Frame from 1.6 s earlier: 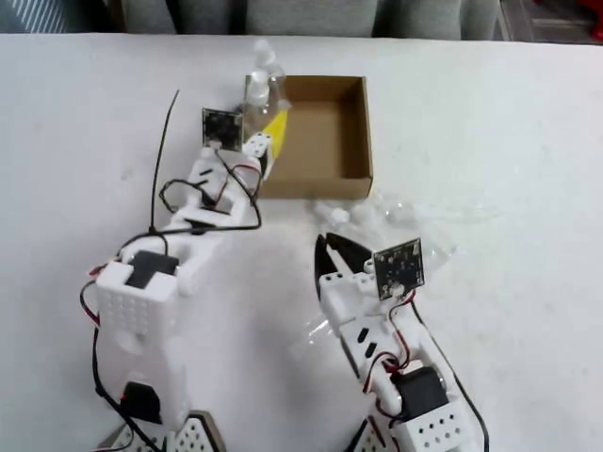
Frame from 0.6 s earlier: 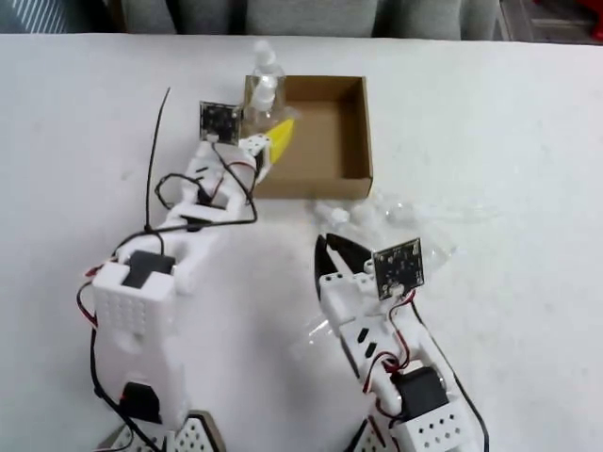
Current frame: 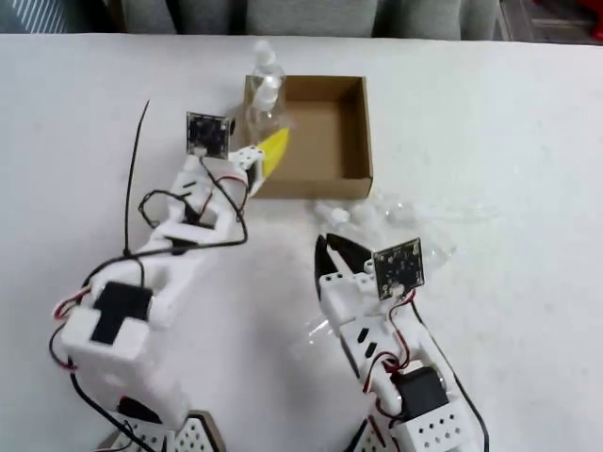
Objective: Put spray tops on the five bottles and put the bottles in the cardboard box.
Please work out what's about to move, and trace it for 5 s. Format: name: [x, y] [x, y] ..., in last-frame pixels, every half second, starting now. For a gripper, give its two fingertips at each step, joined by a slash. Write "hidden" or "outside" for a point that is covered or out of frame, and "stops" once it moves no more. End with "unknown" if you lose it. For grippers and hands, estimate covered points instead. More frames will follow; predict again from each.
clear plastic bottle: [333, 326] [333, 326] [333, 326] [333, 326] [333, 326] [333, 326] [333, 326] [331, 324] [322, 303] [313, 283] [308, 267]
left gripper: [234, 119]/[288, 128] [223, 156]/[281, 172] [211, 194]/[274, 216] [230, 242]/[277, 269] [210, 265]/[230, 276] [165, 260]/[176, 261] [141, 256]/[154, 255] [136, 255]/[148, 253] stops
right gripper: [319, 234]/[328, 233] [362, 231]/[370, 231] [404, 228]/[413, 230] [440, 241]/[448, 243] [425, 250]/[434, 252] [398, 290]/[405, 285] [352, 339]/[352, 317] [334, 342]/[324, 309] [314, 318]/[323, 291] [297, 295]/[326, 274] [287, 278]/[328, 259]

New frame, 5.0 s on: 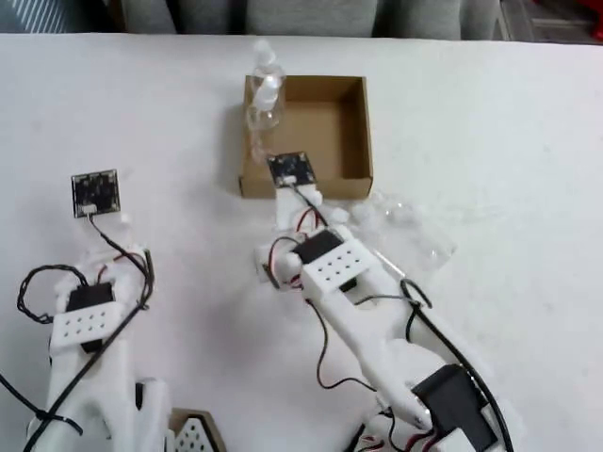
clear plastic bottle: [308, 267] [309, 267] [310, 266] [310, 266] [307, 267] [302, 270] [298, 273] [286, 279] [276, 281] [270, 281] [270, 281]
left gripper: [137, 254]/[149, 253] [197, 265]/[211, 265] [258, 276]/[272, 277] [279, 257]/[311, 254] [268, 256]/[322, 249] [268, 260]/[320, 252] [268, 263]/[319, 255] [259, 270]/[312, 262] [252, 272]/[303, 266] [247, 270]/[296, 266] [244, 265]/[297, 262]
right gripper: [287, 278]/[328, 259] [347, 262]/[380, 252] [407, 246]/[432, 244] [419, 243]/[443, 243] stops

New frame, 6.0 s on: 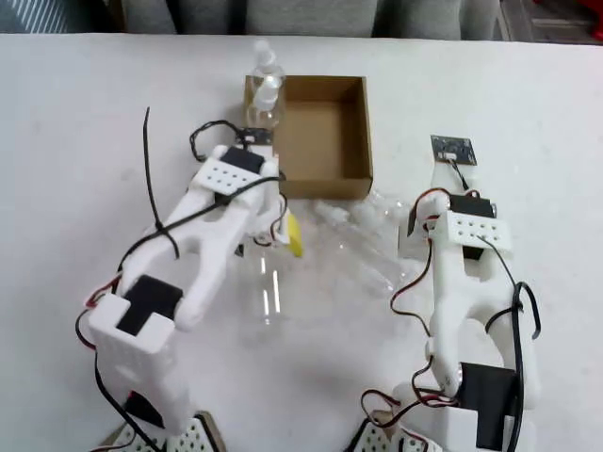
clear plastic bottle: [269, 281] [269, 281] [268, 281] [262, 282] [256, 280] [246, 266] [232, 255] [222, 254] [208, 229] [202, 222] [199, 220]
clear bottle with spray top: [363, 249] [363, 249] [363, 249] [363, 249] [363, 249] [363, 249] [363, 249] [363, 249] [363, 249] [349, 258] [332, 269]
clear bottle with spray top: [404, 240] [404, 240] [404, 240] [404, 240] [404, 240] [404, 240] [404, 240] [404, 240] [404, 240] [390, 249] [373, 260]
left gripper: [238, 254]/[301, 256] [238, 255]/[301, 258] [236, 263]/[295, 266] [235, 260]/[288, 262] [234, 254]/[280, 257] [228, 233]/[274, 234] [217, 218]/[267, 224] [207, 221]/[260, 234] [184, 200]/[236, 208] [174, 194]/[226, 198] [169, 193]/[220, 195]
right gripper: [418, 245]/[441, 245] [418, 245]/[441, 245] [418, 245]/[441, 245] [418, 245]/[441, 245] [418, 246]/[441, 246] [418, 246]/[441, 246] [418, 246]/[441, 246] [420, 247]/[442, 247] [447, 238]/[467, 241] [430, 234]/[453, 225] [399, 233]/[429, 207]

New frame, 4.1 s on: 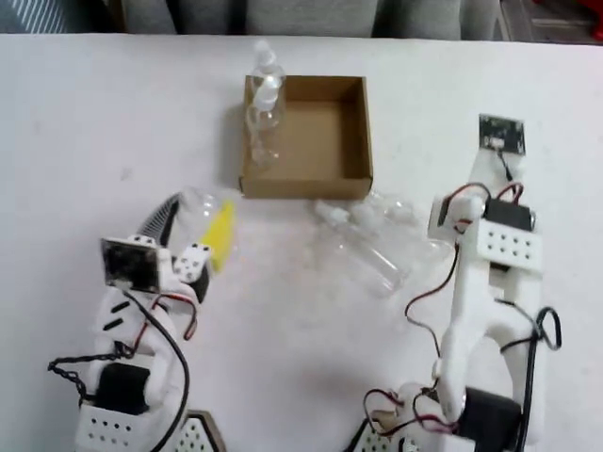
clear plastic bottle: [204, 223] [201, 222] [199, 220] [199, 221] [199, 222] [200, 225] [200, 228] [211, 238] [236, 257] [256, 273] [249, 261]
white spray top with tube: [411, 213] [411, 215] [411, 217] [412, 218] [413, 218] hidden hidden hidden hidden [290, 136] [274, 150]
clear bottle with spray top: [363, 249] [345, 260] [332, 269] [335, 269] stops
clear bottle with spray top: [404, 240] [387, 251] [373, 260] [375, 260] [376, 260] [377, 260] [377, 260] [378, 260] hidden hidden hidden
left gripper: [179, 194]/[231, 201] [173, 193]/[225, 197] [169, 193]/[220, 195] [169, 194]/[220, 196] [171, 195]/[222, 198] [176, 197]/[226, 202] [181, 199]/[230, 206] [196, 209]/[243, 221] [228, 230]/[270, 249] [253, 247]/[292, 273] [247, 229]/[286, 259]
right gripper: [454, 235]/[473, 239] [424, 234]/[448, 221] [401, 232]/[428, 207] [410, 231]/[422, 207] [415, 221]/[422, 199] [415, 196]/[429, 182] [415, 170]/[437, 166] [391, 150]/[419, 148] [332, 136]/[364, 130] [269, 138]/[304, 127] [253, 152]/[288, 140]

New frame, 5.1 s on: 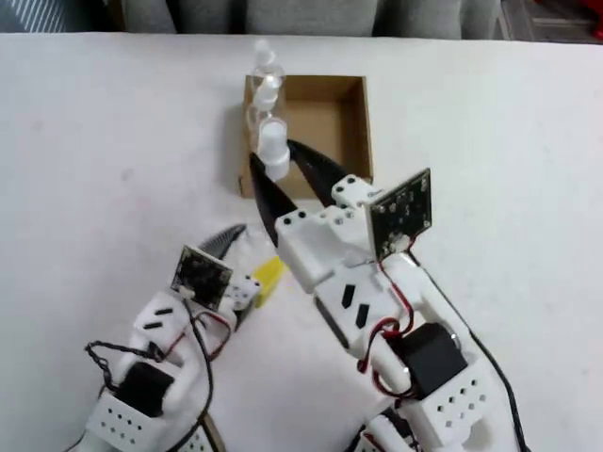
clear plastic bottle: [247, 258] [247, 257] [246, 258] [246, 258] [245, 260] [247, 254] [238, 216] [236, 165] [245, 140] [257, 144] [261, 149]
white spray top with tube: [274, 151] [276, 141] [265, 153] [259, 170] [255, 218] [248, 219] [222, 198] [203, 151] [215, 117] [239, 113] [248, 114]
left gripper: [246, 225]/[285, 255] [247, 223]/[285, 252] [246, 224]/[283, 255] [246, 225]/[279, 258] [242, 225]/[276, 261] [235, 221]/[282, 242] [206, 197]/[269, 203] [185, 153]/[261, 151] [199, 121]/[271, 121] [225, 115]/[284, 121] [236, 119]/[287, 128]
right gripper: [253, 153]/[288, 140] [254, 143]/[291, 130] [244, 155]/[280, 141] [239, 173]/[271, 161] [245, 187]/[289, 164] [317, 176]/[337, 167] [387, 205]/[396, 206] [418, 225]/[427, 228] [426, 233]/[434, 236] stops

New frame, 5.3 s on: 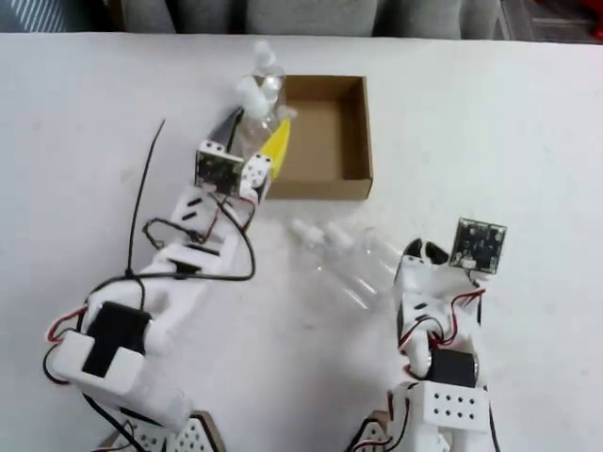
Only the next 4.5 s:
clear plastic bottle: [263, 137] [263, 133] [264, 140] [264, 154] stops
white spray top with tube: [253, 98] [253, 96] [256, 104] [258, 118] [256, 121] stops
left gripper: [241, 106]/[288, 118] [242, 102]/[290, 111] [246, 110]/[291, 121] [249, 126]/[291, 137] [246, 129]/[289, 139] [245, 130]/[289, 141] [242, 131]/[293, 144] [237, 130]/[298, 150] [225, 149]/[290, 173] [211, 184]/[234, 191]

